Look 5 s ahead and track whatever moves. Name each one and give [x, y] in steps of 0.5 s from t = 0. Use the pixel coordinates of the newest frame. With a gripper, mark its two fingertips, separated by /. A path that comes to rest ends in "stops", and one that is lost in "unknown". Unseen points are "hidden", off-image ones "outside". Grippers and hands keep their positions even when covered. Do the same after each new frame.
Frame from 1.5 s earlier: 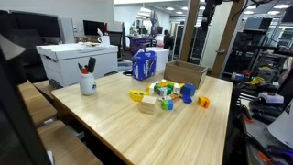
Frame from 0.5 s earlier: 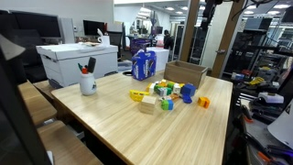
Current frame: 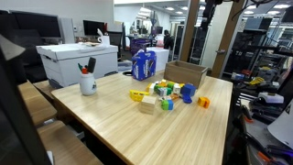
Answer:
gripper: [204, 31]/[202, 29] [204, 31]/[202, 29] [204, 31]/[202, 29] [198, 35]/[196, 33] [188, 43]/[183, 43] [182, 53]/[177, 56] [180, 54]/[175, 57] stops

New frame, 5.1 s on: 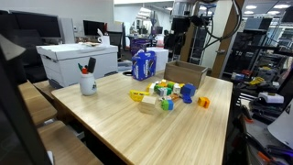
gripper: [178, 55]/[170, 58] [170, 55]/[158, 56] [170, 55]/[158, 56] [167, 55]/[151, 55] [156, 56]/[139, 53] [153, 55]/[139, 51] [149, 54]/[136, 50] [148, 54]/[135, 50] [147, 55]/[135, 51] [145, 57]/[133, 53] [145, 61]/[133, 58]

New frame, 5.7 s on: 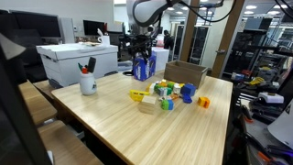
blue Oreo Cakesters box: [144, 66] [145, 62] [145, 58] [146, 54] [156, 51] [165, 49] [174, 49] [183, 50] [191, 51] [197, 51] [198, 51]
gripper: [146, 63]/[135, 62] [144, 63]/[137, 62] [140, 57]/[139, 57] [144, 50]/[140, 49] [151, 44]/[150, 44] [162, 42]/[161, 42] [169, 43]/[168, 43] [175, 45]/[174, 45] [183, 46]/[182, 46] [189, 46]/[188, 45] [189, 45]/[188, 44]

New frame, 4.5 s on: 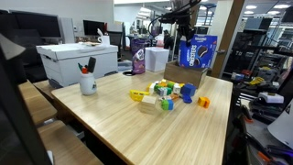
blue Oreo Cakesters box: [197, 51] [198, 51] [196, 49] [195, 50] [194, 51] [193, 51] [187, 54] [184, 57] [181, 60] [177, 64] [177, 65]
brown wooden crate: [185, 74] [185, 74] [185, 74] [185, 74] [185, 74] [185, 74] [184, 74] [182, 74] [179, 73] stops
gripper: [189, 46]/[188, 45] [189, 45]/[188, 45] [187, 43]/[187, 42] [185, 44]/[185, 44] [185, 45]/[185, 44] [185, 43]/[185, 42] [177, 47]/[177, 47] [177, 49]/[177, 49] [176, 52]/[175, 49] [175, 52]/[172, 48] [174, 47]/[169, 43]

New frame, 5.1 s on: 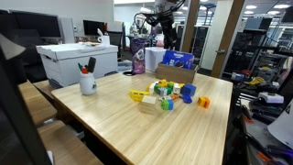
gripper: [174, 46]/[168, 42] [173, 40]/[163, 36] [171, 42]/[158, 39] [170, 44]/[155, 42] [167, 43]/[152, 41] [162, 42]/[147, 41] [158, 45]/[146, 44] [162, 48]/[154, 50] [156, 47]/[149, 52] [153, 46]/[145, 51] [153, 46]/[145, 51]

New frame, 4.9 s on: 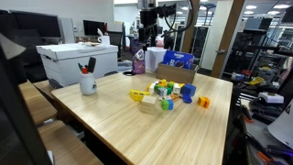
gripper: [153, 46]/[145, 51] [153, 46]/[145, 51] [148, 47]/[134, 48] [143, 47]/[128, 46] [140, 48]/[126, 45] [139, 47]/[128, 43] [141, 48]/[132, 43] [143, 48]/[135, 44] [141, 49]/[137, 47] [138, 48]/[138, 48] [137, 46]/[137, 45]

